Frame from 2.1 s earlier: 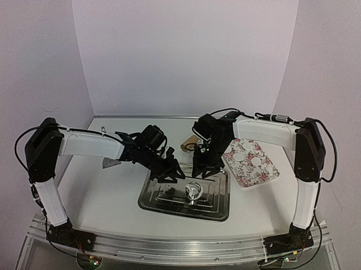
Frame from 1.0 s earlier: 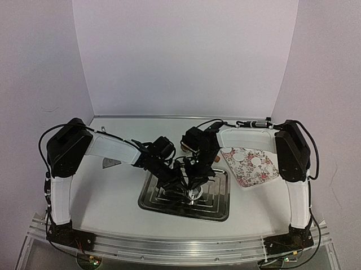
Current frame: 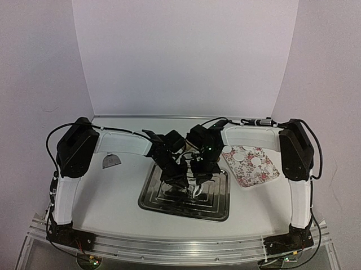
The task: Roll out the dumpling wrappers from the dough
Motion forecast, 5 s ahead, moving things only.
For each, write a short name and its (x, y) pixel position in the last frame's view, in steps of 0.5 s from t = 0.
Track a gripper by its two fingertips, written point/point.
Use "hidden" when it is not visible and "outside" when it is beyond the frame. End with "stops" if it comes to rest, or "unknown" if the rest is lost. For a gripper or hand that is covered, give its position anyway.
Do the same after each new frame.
metal ring cutter: (193, 188) (192, 188) (191, 190) (191, 191) (191, 192) (191, 193) (191, 193) (190, 193) (189, 193) (186, 190) (181, 184)
curved dough scrap: (196, 194) (196, 195) (195, 197) (195, 199) (195, 199) (195, 199) (194, 199) (194, 199) (193, 198) (192, 196) (188, 189)
thin dough strip: (197, 188) (199, 188) (205, 188) (208, 190) (208, 192) (209, 192) (209, 193) (209, 193) (212, 194) (216, 195) (216, 191)
left gripper: (185, 189)/(188, 187) (184, 191)/(187, 188) (183, 190)/(188, 188) (186, 184)/(194, 183) (189, 185)/(198, 184) (191, 194)/(199, 191) (192, 197)/(199, 193) (192, 196)/(197, 194) (191, 196)/(195, 194) (188, 193)/(192, 192) (183, 183)/(187, 183)
right gripper: (196, 184)/(199, 184) (200, 182)/(202, 182) (206, 184)/(209, 184) (209, 187)/(211, 187) (209, 189)/(211, 189) (210, 190)/(212, 190) (210, 190)/(213, 190) (211, 190)/(213, 190) (214, 190)/(216, 190) (219, 193)/(221, 193) (219, 189)/(221, 189)

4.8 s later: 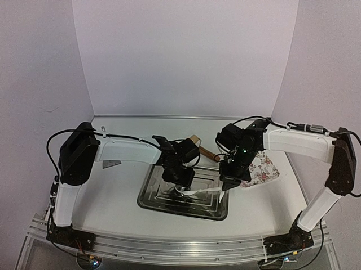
steel tray: (184, 191) (184, 185) (185, 183) stops
metal ring cutter: (182, 187) (180, 179) (180, 174) (180, 173) stops
curved dough scrap: (189, 192) (187, 185) (181, 183) (168, 187) (182, 190) stops
thin dough strip: (218, 192) (211, 190) (187, 192) (174, 195) (187, 174) (203, 179) (207, 183) (208, 185) (208, 187) (210, 206) (210, 206)
left gripper: (184, 187)/(188, 187) (181, 177)/(185, 177) (179, 173)/(184, 173) (179, 172)/(184, 172) (180, 171)/(185, 171) (183, 170)/(190, 170) (185, 172)/(194, 170) (186, 175)/(198, 171) (188, 179)/(203, 172) (189, 183)/(204, 177) (168, 168)/(183, 163)
right gripper: (222, 190)/(224, 190) (214, 187)/(216, 187) (185, 186)/(187, 187) (170, 189)/(172, 190) (187, 170)/(190, 171) (203, 175)/(215, 176) (205, 176)/(221, 177) (204, 175)/(222, 176) (204, 174)/(223, 176) (205, 169)/(225, 172) (195, 164)/(209, 164)

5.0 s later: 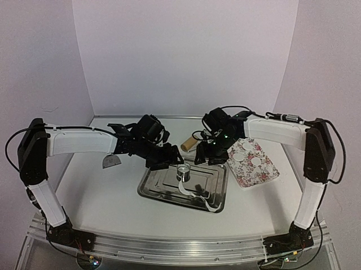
metal ring cutter: (183, 173) (184, 171) (185, 171) (186, 172) (186, 173) (188, 175) (189, 175) (190, 174) (191, 173) (194, 169) (197, 165)
round dough wrapper: (183, 173) (184, 172) (185, 172) hidden hidden hidden hidden hidden (192, 174) (194, 170) (197, 167)
curved dough scrap: (184, 190) (184, 190) (184, 191) (184, 191) (185, 191) (185, 191) (183, 189) (180, 188) (177, 188) stops
left gripper: (168, 168)/(183, 163) (164, 181)/(180, 178) (169, 184)/(181, 180) (174, 185)/(184, 182) (177, 184)/(185, 183) (179, 182)/(182, 181) (176, 182)/(178, 182) (172, 181)/(175, 181) (168, 180)/(172, 180) (171, 171)/(181, 170) (175, 162)/(194, 159)
right gripper: (195, 164)/(209, 164) (188, 165)/(194, 164) (189, 167)/(192, 167) (189, 168)/(192, 169) (189, 169)/(192, 169) (191, 170)/(194, 170) (192, 170)/(195, 170) (193, 169)/(196, 169) (195, 168)/(198, 168) (198, 165)/(201, 165) (201, 161)/(204, 162)

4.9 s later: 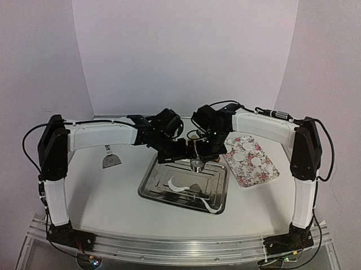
metal ring cutter: (197, 165) (198, 165) (198, 165) (207, 162) (234, 178) (245, 196) (245, 202) stops
round dough wrapper: (197, 167) (197, 167) (195, 173) (193, 177) stops
metal spatula with wooden handle: (109, 150) (109, 150) (109, 150) (109, 150) (109, 150) (109, 150) (109, 150) (109, 150) (109, 150) (113, 149) (145, 153)
left gripper: (175, 161)/(193, 158) (175, 165)/(195, 162) (176, 167)/(197, 165) (177, 161)/(194, 158) (140, 152)/(158, 145) (109, 152)/(128, 141) (93, 150)/(110, 139) (87, 145)/(102, 137) (103, 149)/(114, 145) (111, 150)/(117, 148) (148, 154)/(153, 152)
right gripper: (201, 161)/(204, 162) (202, 162)/(205, 162) (202, 162)/(205, 163) (211, 160)/(214, 161) (238, 177)/(241, 178) (250, 194)/(253, 196) (248, 199)/(254, 201) (241, 191)/(256, 193) (234, 181)/(249, 183) (226, 166)/(242, 169) (204, 153)/(218, 158)

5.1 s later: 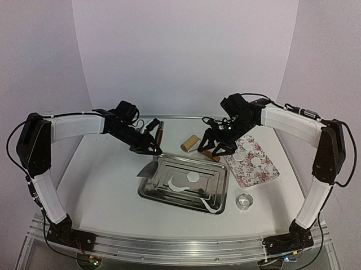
metal spatula with wooden handle: (153, 154) (170, 171) (175, 173) (180, 169) (196, 147) (191, 133) (187, 134) (184, 142) (183, 152) (189, 155) (203, 161)
left gripper: (157, 155)/(161, 152) (174, 173)/(178, 171) (179, 175)/(182, 172) (179, 166)/(185, 158) (149, 154)/(162, 138) (161, 158)/(172, 140) (170, 148)/(176, 139) (167, 147)/(169, 144) (164, 155)/(166, 151) (164, 155)/(168, 151) (158, 156)/(168, 149)
right gripper: (199, 151)/(213, 156) (185, 150)/(195, 156) (180, 152)/(188, 156) (186, 152)/(190, 156) (206, 127)/(209, 131) (204, 114)/(207, 117) (203, 111)/(208, 118) (201, 121)/(211, 135) (198, 140)/(207, 152) (203, 146)/(209, 155) (213, 154)/(217, 161)

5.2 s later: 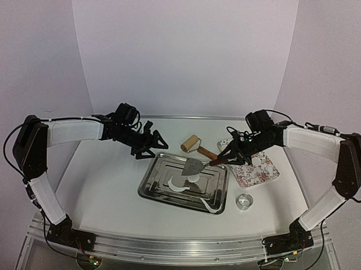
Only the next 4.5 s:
round dough wrapper: (193, 177) (193, 177) (193, 177) (192, 176) (190, 175) (183, 173) (172, 168) (163, 164) (160, 163) (160, 164)
metal spatula with wooden handle: (209, 164) (229, 172) (227, 175) (223, 176) (217, 175) (206, 172) (195, 168) (186, 163) (181, 162) (179, 162)
left gripper: (155, 156)/(168, 147) (144, 175)/(157, 173) (147, 173)/(155, 173) (148, 172)/(153, 172) (148, 172)/(151, 171) stops
right gripper: (218, 157)/(221, 163) (235, 165)/(238, 170) (232, 169)/(236, 174) (229, 170)/(232, 175) (224, 169)/(227, 174) (215, 167)/(218, 173) (203, 163)/(206, 168) (192, 159)/(196, 164) (187, 157)/(191, 163) (186, 157)/(190, 163)

